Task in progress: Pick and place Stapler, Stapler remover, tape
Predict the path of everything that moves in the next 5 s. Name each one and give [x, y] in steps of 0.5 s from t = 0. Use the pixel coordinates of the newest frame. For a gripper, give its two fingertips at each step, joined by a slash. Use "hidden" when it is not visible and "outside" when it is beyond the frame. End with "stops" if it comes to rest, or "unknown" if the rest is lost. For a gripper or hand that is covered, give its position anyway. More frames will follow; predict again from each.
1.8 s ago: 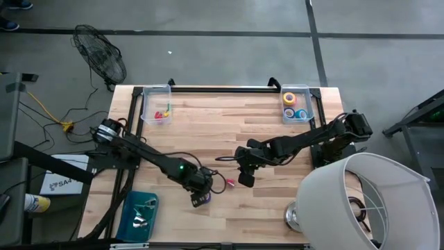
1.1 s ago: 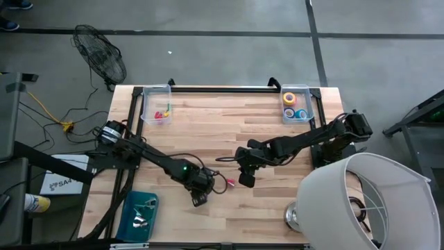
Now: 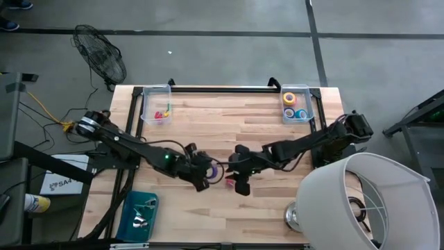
purple tape roll: [212, 172] [212, 159] [214, 157] [216, 157] [217, 157] [219, 156] [235, 142] hidden hidden hidden hidden
robot's left gripper: [209, 165]/[210, 167] [211, 152]/[211, 154] [214, 150]/[215, 152] [219, 148]/[219, 150] [219, 147]/[220, 149] [218, 145]/[219, 150] [204, 129]/[211, 143] [193, 120]/[198, 133] [192, 111]/[195, 124] [191, 106]/[194, 119] [192, 108]/[194, 121]
robot's right gripper: [226, 178]/[226, 173] [220, 176]/[220, 169] [216, 172]/[217, 163] [218, 169]/[218, 159] [219, 169]/[218, 164] [219, 165]/[219, 163] [232, 152]/[232, 150] [252, 113]/[254, 113] [281, 94]/[282, 94] [291, 104]/[293, 105] [288, 107]/[290, 107]

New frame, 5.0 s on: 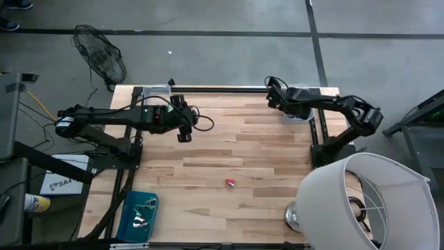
robot's left gripper: [192, 108]/[194, 121] [193, 111]/[195, 124] [192, 112]/[193, 125] [193, 114]/[193, 127] stops
robot's right gripper: [288, 107]/[290, 107] [284, 108]/[289, 109] [277, 101]/[286, 102] [260, 104]/[268, 102] [245, 135]/[251, 129] [239, 167]/[243, 158] [237, 183]/[241, 175] [237, 190]/[240, 180] [234, 190]/[237, 181] [232, 192]/[234, 182] [229, 187]/[232, 179]

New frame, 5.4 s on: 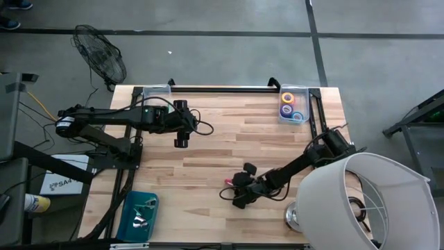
small pink stapler: [230, 183] [229, 183] [228, 183] [228, 183] [228, 184] [227, 185] [227, 185] [220, 174] [215, 161] [215, 152] hidden
robot's left gripper: [193, 116]/[193, 129] [193, 116]/[193, 129] [193, 116]/[193, 129] [193, 116]/[193, 129] [192, 116]/[192, 129] [192, 116]/[192, 129] [192, 116]/[192, 129] [193, 117]/[193, 130] [200, 119]/[199, 132] [201, 122]/[200, 135] [202, 124]/[199, 137]
robot's right gripper: [230, 185]/[233, 179] [231, 183]/[232, 180] [232, 184]/[233, 180] [232, 185]/[233, 178] [230, 187]/[230, 179] [230, 185]/[230, 181] [229, 185]/[229, 181] [224, 177]/[225, 173] [216, 166]/[216, 162] [212, 144]/[211, 141] [204, 133]/[204, 129]

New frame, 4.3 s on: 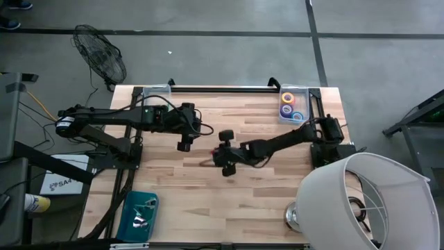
robot's left gripper: [201, 121]/[200, 135] [202, 124]/[199, 137] [201, 122]/[199, 135] [202, 121]/[199, 134] [201, 125]/[200, 131] [201, 127]/[200, 130] [201, 127]/[200, 130] [200, 124]/[199, 127] [191, 109]/[192, 112] [166, 89]/[168, 92] [157, 98]/[159, 100]
robot's right gripper: [216, 154]/[216, 150] [203, 136]/[203, 132] [204, 132]/[205, 128] [203, 132]/[204, 128] [203, 131]/[204, 127] [203, 131]/[204, 127] [203, 131]/[205, 124] [208, 130]/[210, 122] [215, 122]/[219, 114] stops

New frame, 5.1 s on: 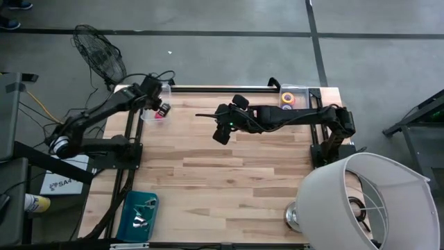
robot's left gripper: [156, 100]/[158, 102] [153, 105]/[156, 106] [155, 105]/[157, 106] [155, 105]/[162, 107] [168, 101]/[173, 106] [171, 110]/[174, 118] [182, 126]/[183, 136] [181, 131]/[183, 140] [178, 130]/[181, 140] [176, 130]/[179, 140] [176, 137]/[177, 148]
robot's right gripper: [216, 120]/[221, 112] [217, 119]/[221, 111] [217, 120]/[221, 112] [218, 120]/[223, 113] [223, 129]/[228, 121] [233, 145]/[238, 138] [254, 139]/[256, 134] [270, 134]/[269, 128] [275, 134]/[272, 128] [285, 131]/[282, 124] [281, 130]/[281, 124]

